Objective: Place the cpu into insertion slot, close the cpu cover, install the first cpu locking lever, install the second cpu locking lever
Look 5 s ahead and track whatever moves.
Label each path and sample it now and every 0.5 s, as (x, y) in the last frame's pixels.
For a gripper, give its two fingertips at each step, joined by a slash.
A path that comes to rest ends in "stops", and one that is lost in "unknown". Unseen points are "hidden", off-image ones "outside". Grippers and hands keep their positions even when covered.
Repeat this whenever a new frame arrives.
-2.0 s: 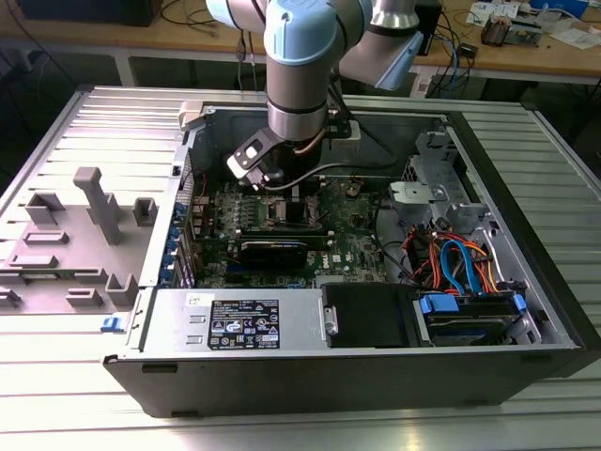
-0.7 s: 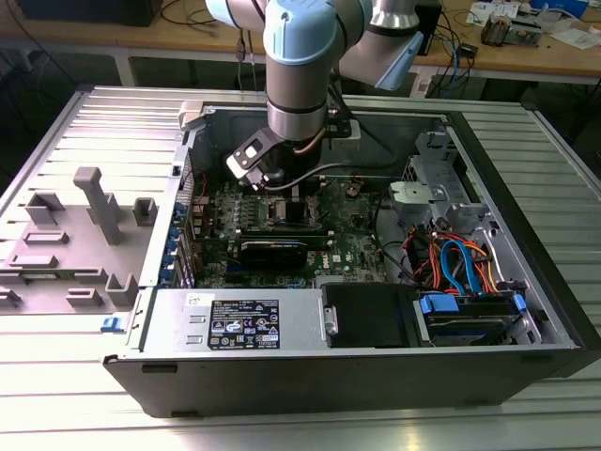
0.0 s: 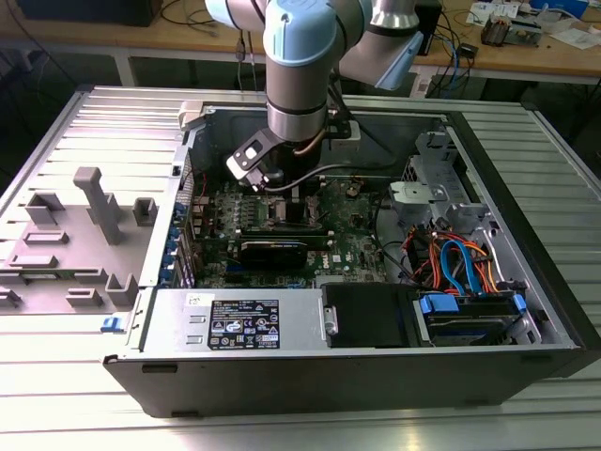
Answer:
gripper: (293, 223)/(293, 204) (293, 224)/(293, 205) (293, 224)/(293, 205) (293, 224)/(293, 205) (293, 225)/(293, 203) (293, 225)/(293, 203) (293, 224)/(293, 202) (293, 223)/(293, 201) (293, 221)/(292, 199) (293, 218)/(292, 197) (292, 210)/(292, 201)

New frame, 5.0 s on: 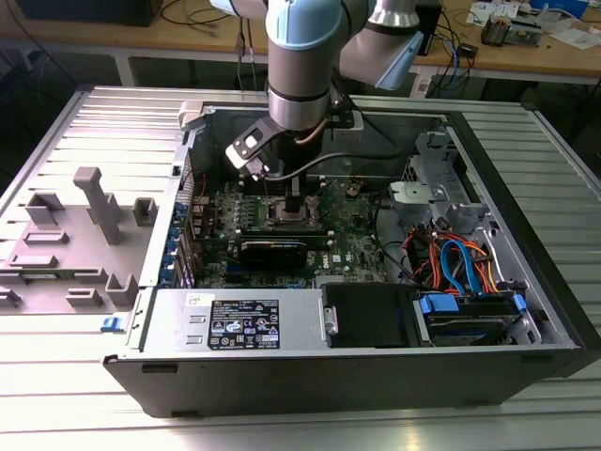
gripper: (292, 210)/(292, 201) (292, 205)/(292, 205) (292, 205)/(292, 205) (292, 205)/(292, 205) (292, 205)/(292, 204) (292, 204)/(292, 203) (292, 202)/(292, 202) (292, 201)/(292, 200) (293, 198)/(293, 197) (293, 194)/(293, 194) (293, 192)/(293, 191)

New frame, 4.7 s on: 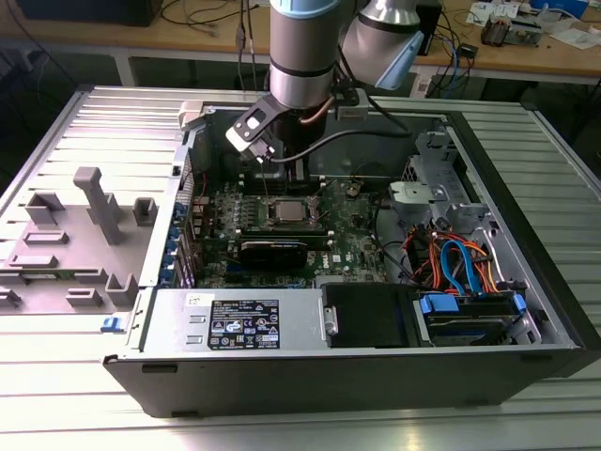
gripper: (293, 193)/(293, 193) (293, 190)/(293, 189) (294, 187)/(293, 187) (294, 187)/(293, 186) (299, 187)/(299, 187) (302, 187)/(302, 187) (303, 185)/(302, 185) (303, 185)/(303, 184) (307, 185)/(307, 184) stops

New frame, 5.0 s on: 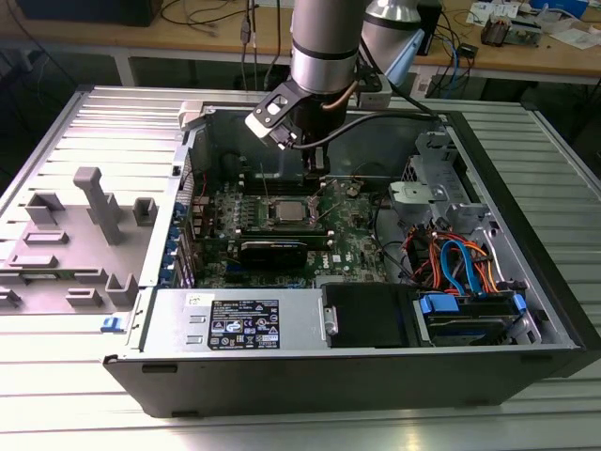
gripper: (309, 185)/(309, 185) (309, 184)/(309, 184) (309, 182)/(309, 182) (311, 182)/(311, 182) (316, 182)/(316, 182) (319, 182)/(319, 182) (319, 182)/(319, 182) (327, 183)/(327, 182) (330, 183)/(330, 182) stops

